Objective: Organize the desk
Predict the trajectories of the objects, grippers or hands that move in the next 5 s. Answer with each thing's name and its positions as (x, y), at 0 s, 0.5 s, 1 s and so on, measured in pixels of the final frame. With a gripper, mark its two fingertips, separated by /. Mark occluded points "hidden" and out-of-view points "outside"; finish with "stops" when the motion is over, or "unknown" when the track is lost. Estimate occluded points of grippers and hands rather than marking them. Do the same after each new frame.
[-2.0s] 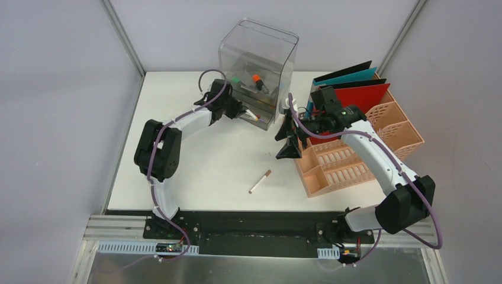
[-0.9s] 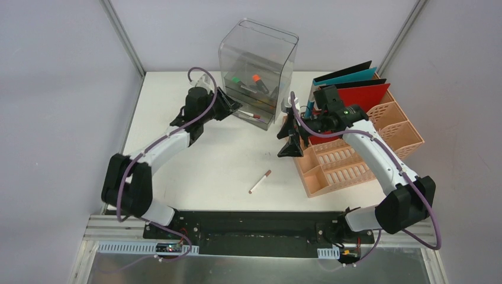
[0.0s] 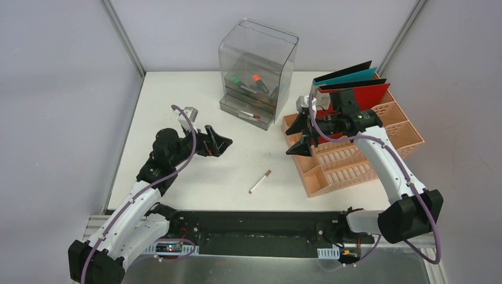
white marker with brown cap: (260, 182) (260, 182) hidden hidden hidden hidden hidden (253, 160) (260, 157) (264, 153) (265, 151)
robot's left gripper: (215, 136)/(231, 139) (225, 156)/(240, 157) (238, 175)/(256, 184) (253, 175)/(268, 187) (259, 177)/(263, 181) (259, 178)/(261, 180) (253, 179)/(254, 180) (250, 161)/(251, 162) (259, 154)/(260, 155) (263, 150)/(264, 151) (263, 146)/(264, 147)
robot's right gripper: (286, 152)/(286, 134) (287, 151)/(286, 133) (288, 150)/(287, 132) (288, 149)/(288, 131) (289, 149)/(289, 131) (289, 149)/(289, 131) (289, 149)/(289, 131) (286, 149)/(285, 133) (278, 134)/(279, 125) (265, 140)/(264, 133) (260, 143)/(260, 143)

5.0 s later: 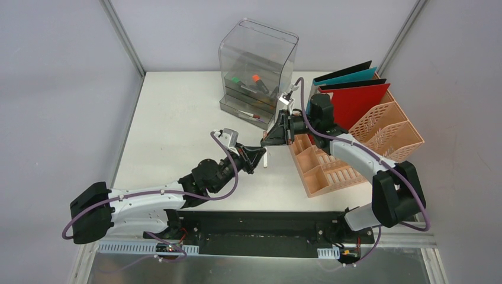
white marker with brown cap: (265, 151) (268, 153) (277, 149) (282, 137) hidden hidden hidden hidden (249, 110) stops
robot's left gripper: (263, 146)/(264, 147) (249, 147)/(265, 155) (227, 158)/(246, 168) (223, 165)/(241, 172) (221, 166)/(238, 173) (220, 169)/(237, 175) (220, 170)/(237, 176) (221, 172)/(238, 177) (222, 168)/(240, 172) (225, 146)/(243, 144) (234, 133)/(239, 130)
robot's right gripper: (260, 143)/(260, 143) (263, 147)/(263, 147) (273, 148)/(273, 147) (273, 132)/(273, 131) (246, 115)/(246, 114) (244, 104)/(244, 103) (246, 111)/(253, 96) (254, 130)/(264, 109) (287, 135)/(302, 115) (288, 151)/(300, 130) (288, 150)/(300, 129)

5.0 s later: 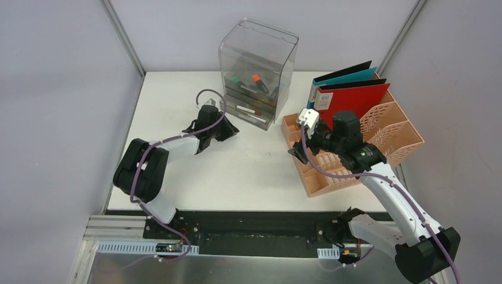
smoky plastic drawer: (250, 107) (250, 107) (250, 107) (250, 107) (252, 103) (255, 99) stops
robot's left gripper: (236, 132)/(238, 130) (239, 128)/(239, 128) (239, 124)/(240, 124) (241, 120)/(241, 119) (244, 116)/(245, 114) (246, 112)/(248, 106) (245, 111)/(249, 105) (227, 112)/(232, 106) (210, 86)/(217, 79) (188, 87)/(206, 93) (186, 97)/(208, 111)
robot's right gripper: (288, 150)/(300, 129) (289, 151)/(300, 129) (289, 151)/(300, 129) (289, 152)/(300, 130) (288, 152)/(299, 130) (288, 152)/(299, 130) (289, 152)/(299, 130) (293, 153)/(304, 132) (312, 133)/(332, 113) (331, 123)/(358, 106) (330, 126)/(354, 112)

